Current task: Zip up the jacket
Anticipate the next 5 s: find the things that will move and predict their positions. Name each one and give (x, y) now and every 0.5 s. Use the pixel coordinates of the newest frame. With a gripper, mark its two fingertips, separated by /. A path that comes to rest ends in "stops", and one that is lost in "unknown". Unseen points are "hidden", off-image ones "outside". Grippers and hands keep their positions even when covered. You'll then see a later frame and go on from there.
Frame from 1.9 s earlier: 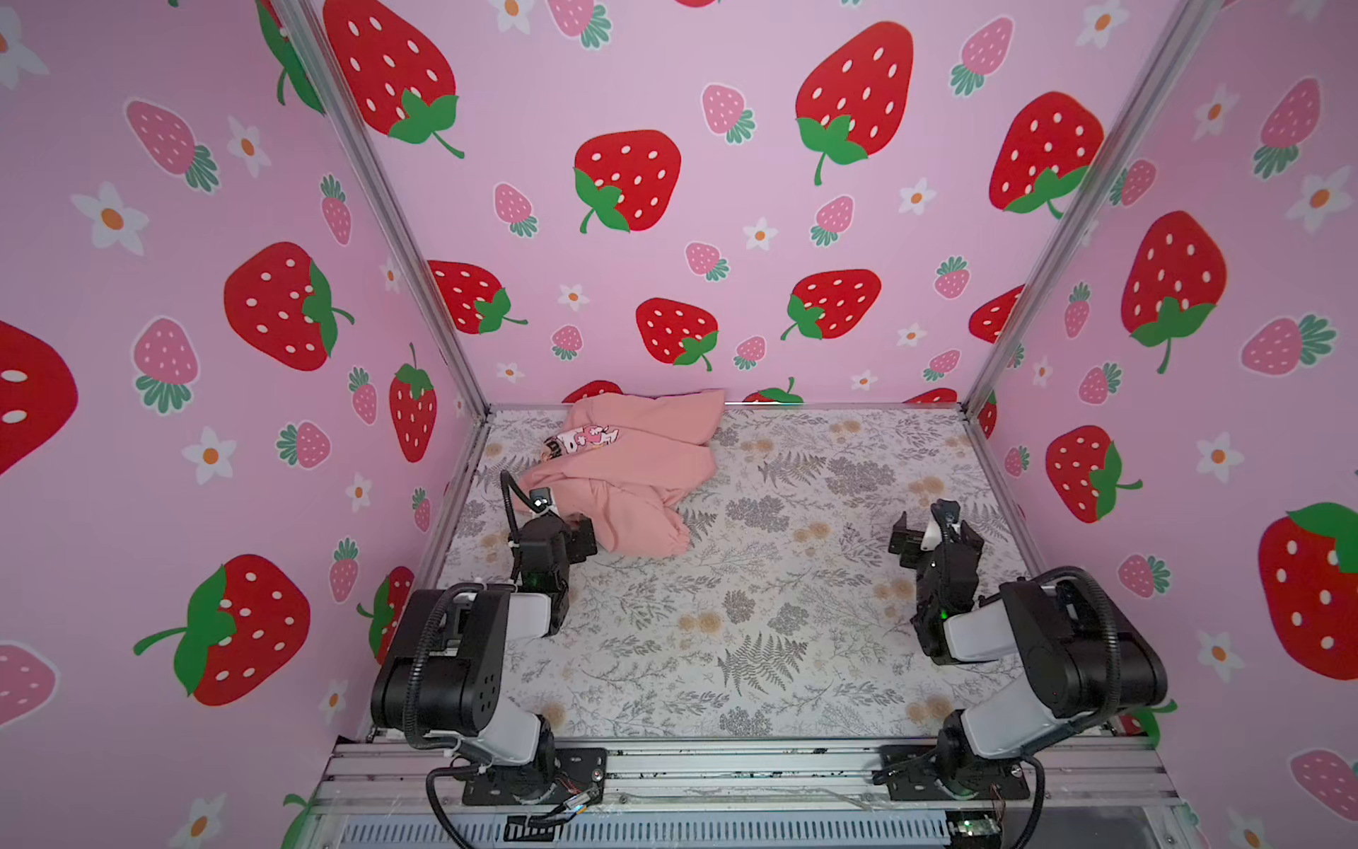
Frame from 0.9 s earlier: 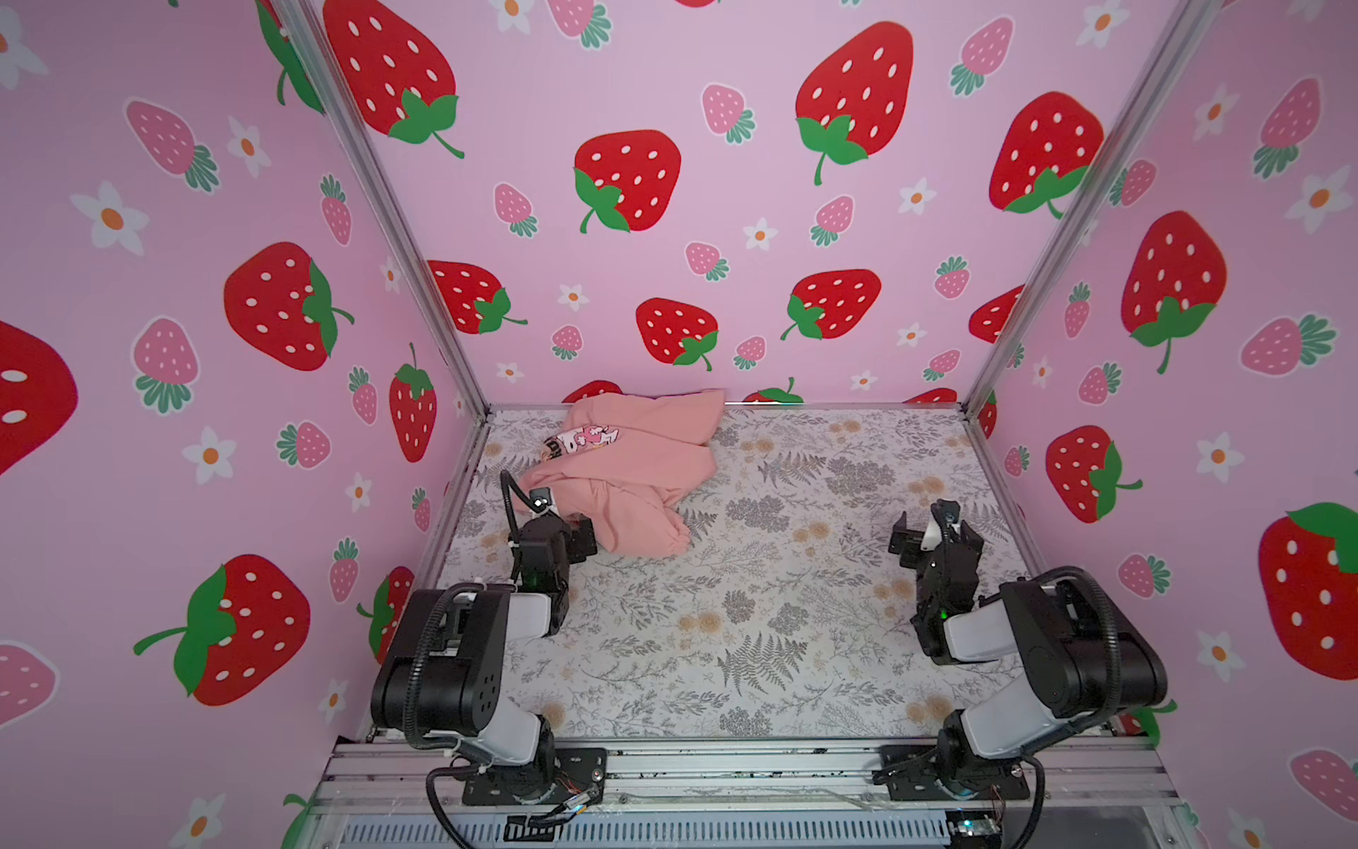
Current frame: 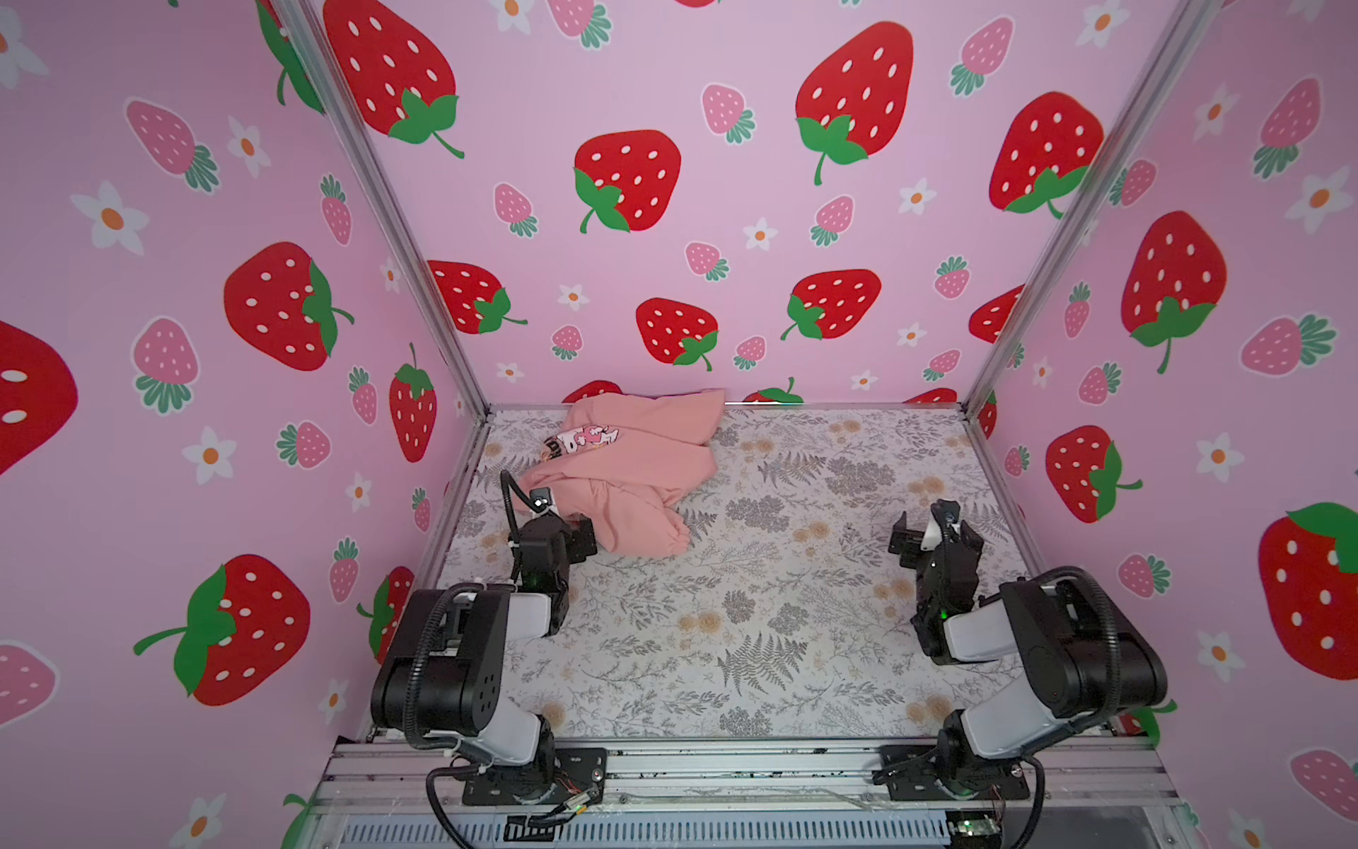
pink hooded jacket: (630, 467) (630, 467) (630, 467) (630, 467) (630, 467) (635, 467) (690, 481) (778, 505) (819, 516) (820, 516) (801, 513)
robot's left gripper: (531, 526)/(581, 519) (517, 507)/(568, 496) (509, 457)/(553, 436) (545, 484)/(586, 470) (560, 459)/(590, 448) (595, 464)/(596, 464) (662, 419)/(662, 419) (837, 425)/(837, 425) (789, 445)/(822, 445) (711, 535)/(744, 534) (752, 528)/(752, 528)
robot's right gripper: (907, 513)/(960, 524) (925, 487)/(979, 504) (894, 473)/(928, 486) (829, 534)/(867, 540) (829, 549)/(862, 556) (834, 545)/(865, 551) (833, 532)/(861, 538) (833, 513)/(867, 522) (855, 535)/(897, 550) (879, 554)/(928, 579) (872, 572)/(875, 574)

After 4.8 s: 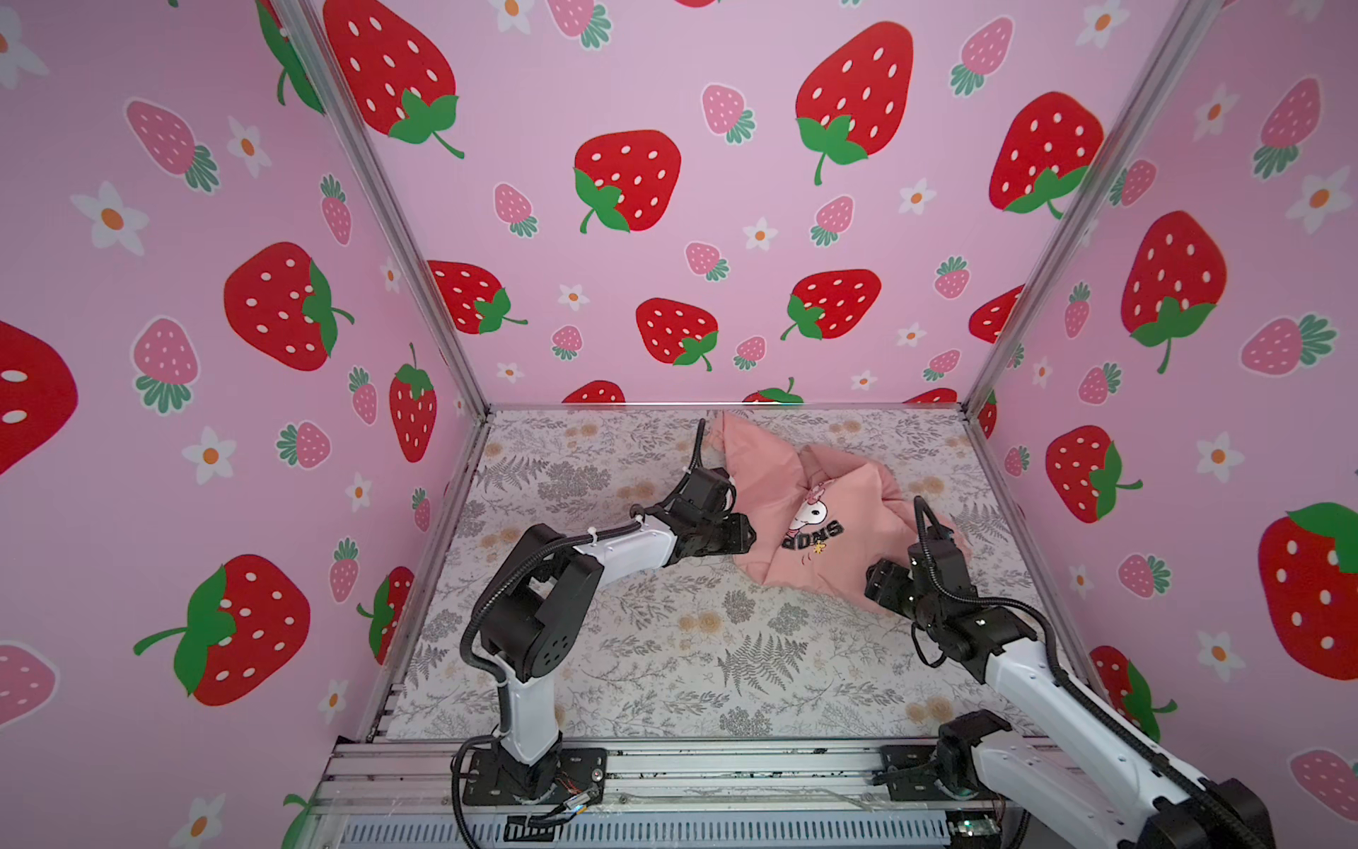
pink hooded jacket: (821, 516) (771, 509) (744, 516) (753, 533) (760, 533) (760, 533) (775, 538) (775, 534) (748, 516) (739, 507) (738, 505)
robot's left gripper: (737, 537)/(756, 536) (734, 452)/(735, 452) (690, 382)/(690, 382) (683, 437)/(702, 435) (689, 514)/(737, 528) (697, 571)/(742, 600) (742, 562)/(742, 563) (766, 402)/(767, 402) (753, 333)/(754, 333) (749, 316)/(750, 316) (751, 321)/(751, 321)
robot's right gripper: (870, 571)/(904, 588) (866, 515)/(866, 515) (863, 469)/(863, 470) (852, 479)/(874, 488) (843, 486)/(888, 501) (837, 553)/(880, 567) (831, 553)/(866, 565) (820, 519)/(857, 527) (781, 524)/(818, 514) (736, 556)/(778, 524) (666, 512)/(718, 487)

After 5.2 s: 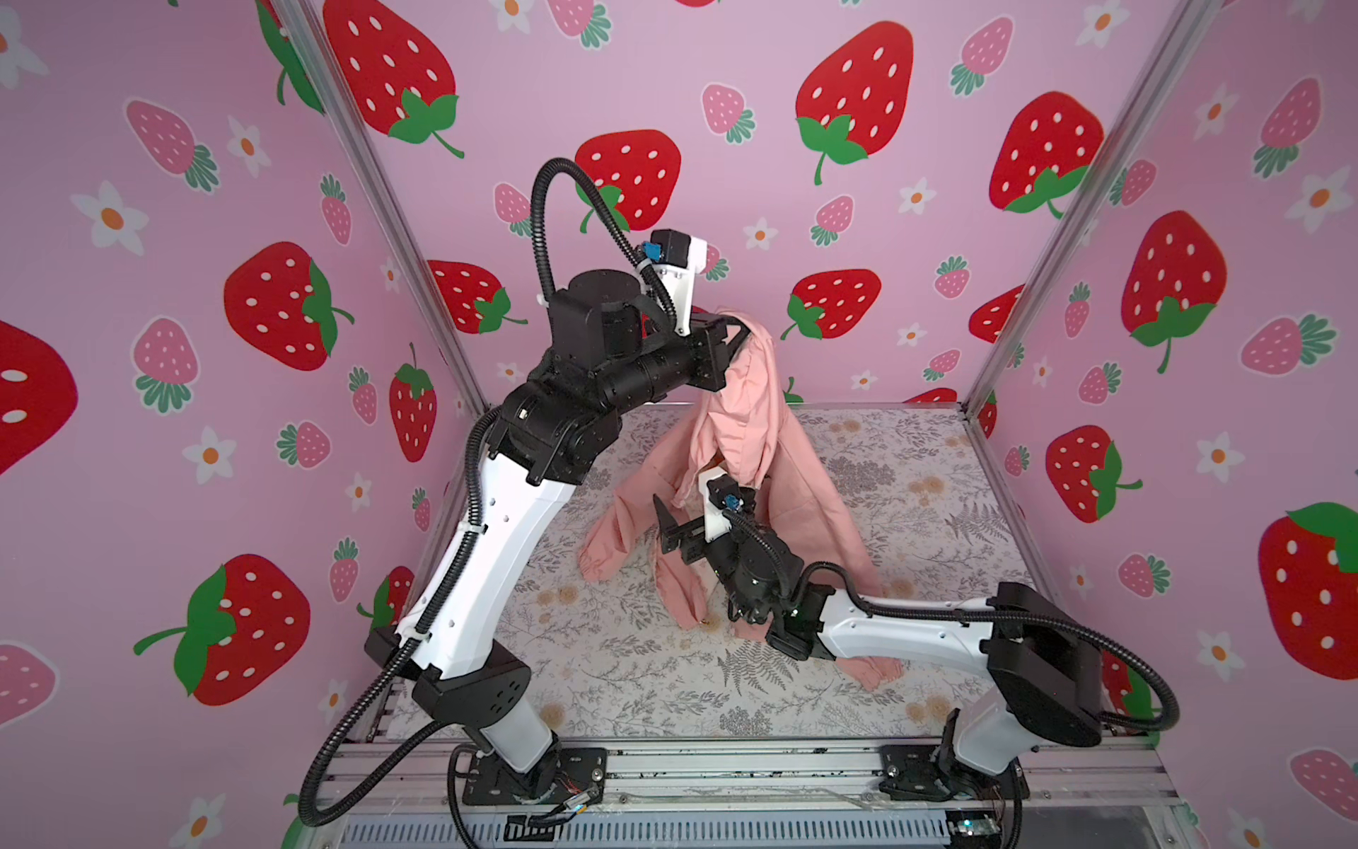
pink hooded jacket: (738, 505) (736, 505) (735, 490) (738, 490) (737, 503) (734, 519) (732, 535) (732, 535) (732, 535) (707, 534) (703, 529)
robot's left gripper: (750, 323)/(750, 323) (729, 324)/(729, 324) (702, 277)/(702, 277) (689, 252)/(690, 252) (670, 343)/(676, 343) (609, 376)/(656, 360) (609, 508)/(650, 483) (646, 580)/(681, 552) (673, 568)/(673, 568) (588, 503)/(588, 503) (574, 515)/(600, 499)
robot's right gripper: (656, 496)/(711, 475) (705, 459)/(706, 459) (749, 421)/(750, 420) (740, 384)/(741, 384) (710, 417)/(711, 417) (710, 403)/(740, 403) (811, 470)/(846, 476) (800, 517)/(831, 525) (798, 523)/(804, 525) (888, 460)/(888, 460) (870, 468)/(893, 480)

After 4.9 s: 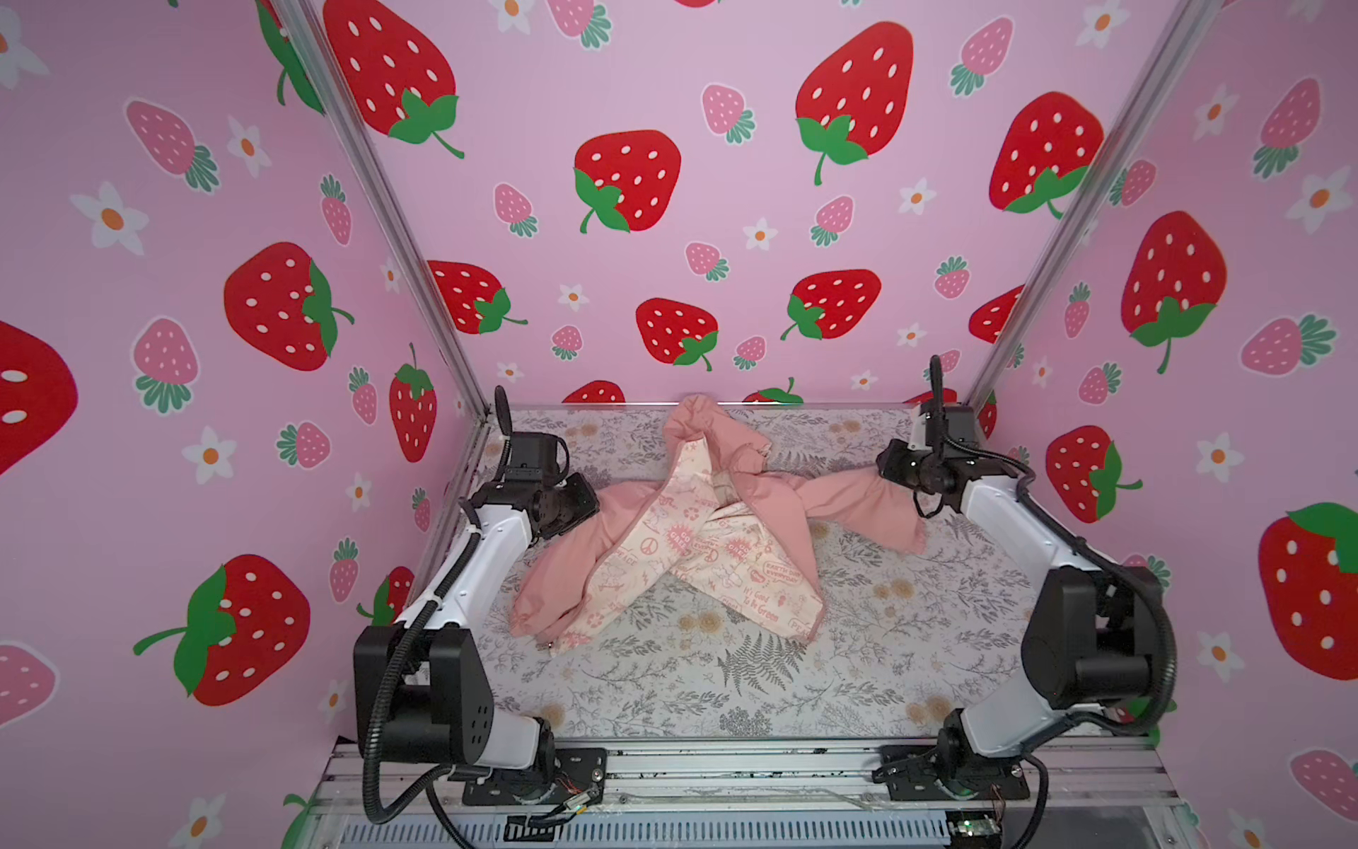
robot's left gripper: (582, 510)/(596, 501) (587, 512)/(621, 500) (608, 553)/(642, 547) (628, 545)/(645, 544) (691, 558)/(697, 559) (745, 579)/(765, 584) (644, 582)/(682, 591) (631, 595)/(666, 606) (670, 604)/(678, 607) (730, 610)/(753, 620) (659, 567)/(684, 566)
robot's right gripper: (879, 457)/(890, 463) (789, 439)/(819, 444) (682, 473)/(708, 477) (689, 455)/(712, 461) (697, 459)/(716, 466) (728, 444)/(749, 452) (668, 487)/(694, 488) (665, 509)/(685, 509) (694, 502)/(694, 502) (748, 487)/(748, 487) (716, 446)/(716, 446)

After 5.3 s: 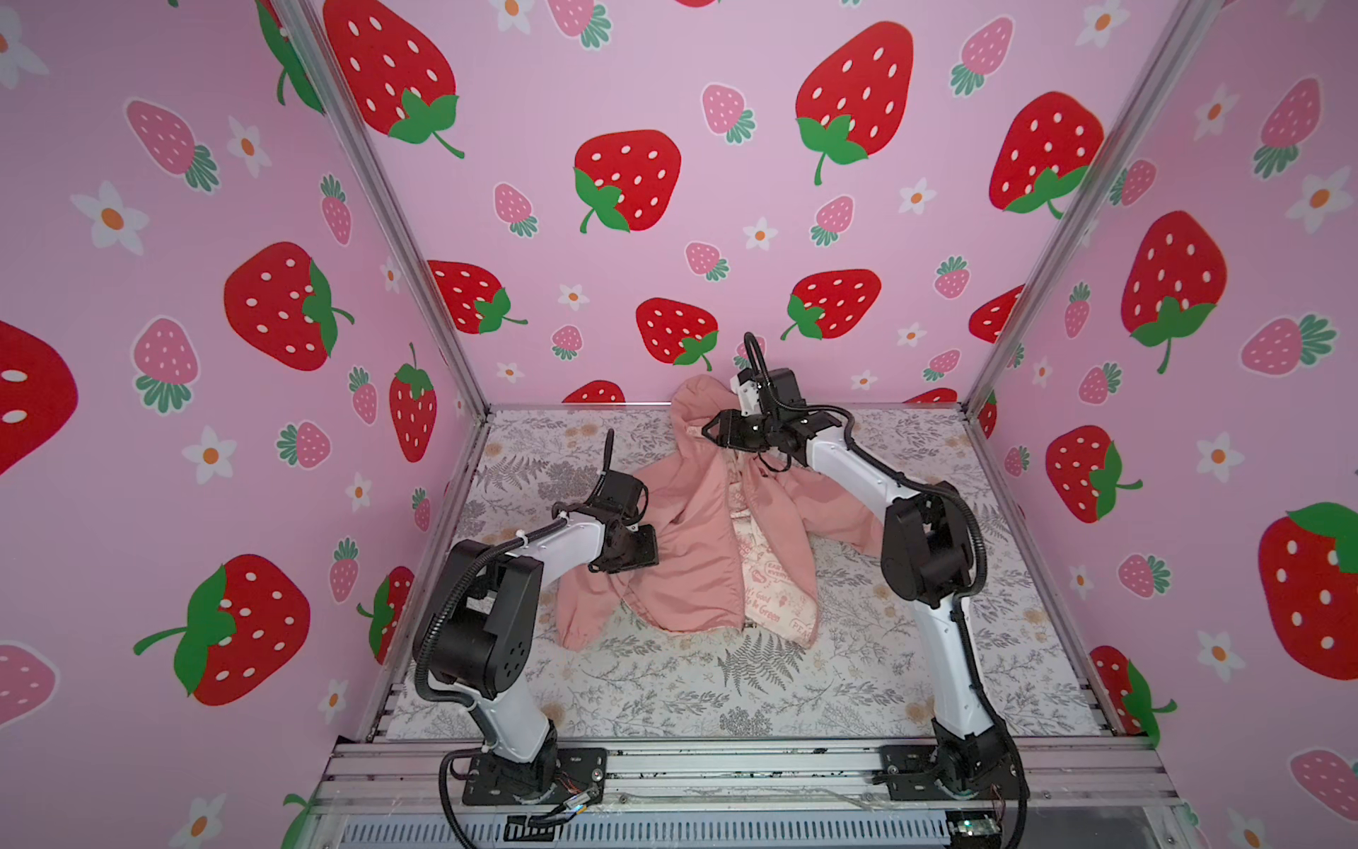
robot's left gripper: (634, 560)/(657, 556) (611, 549)/(637, 541) (698, 551)/(726, 546) (744, 523)/(769, 518) (734, 510)/(757, 505) (740, 499)/(756, 495) (772, 484)/(773, 484) (769, 457)/(770, 457) (710, 447)/(723, 441) (682, 431)/(700, 423) (672, 627)/(696, 621)
robot's right gripper: (703, 429)/(718, 434) (786, 501)/(814, 505) (787, 597)/(810, 600) (792, 610)/(807, 613) (800, 611)/(801, 611) (797, 610)/(798, 610) (821, 587)/(821, 587) (782, 580)/(783, 580) (697, 601)/(720, 594) (720, 575)/(763, 569) (746, 602)/(780, 601)

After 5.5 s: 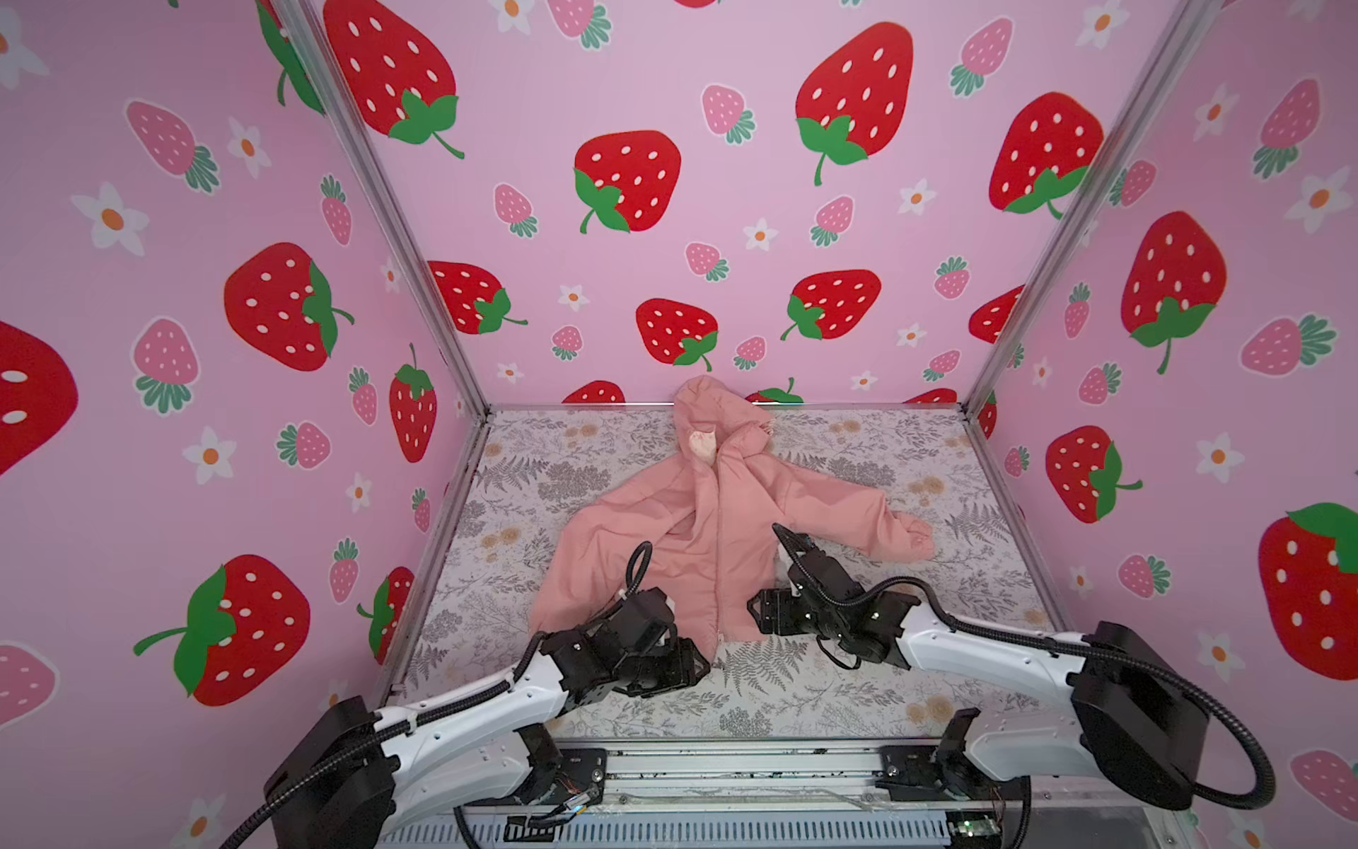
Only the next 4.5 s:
robot's left gripper: (682, 674)/(708, 667) (695, 668)/(716, 663) (705, 657)/(721, 654) (713, 651)/(713, 650) (709, 581)/(710, 581) (720, 549)/(720, 549) (722, 544)/(722, 544) stops
robot's right gripper: (749, 603)/(785, 604) (750, 602)/(784, 603) (749, 603)/(781, 604) (752, 600)/(781, 601) (736, 565)/(758, 566) (719, 540)/(733, 547) (716, 531)/(719, 545) (724, 530)/(725, 542) (716, 544)/(716, 552) (728, 541)/(734, 544)

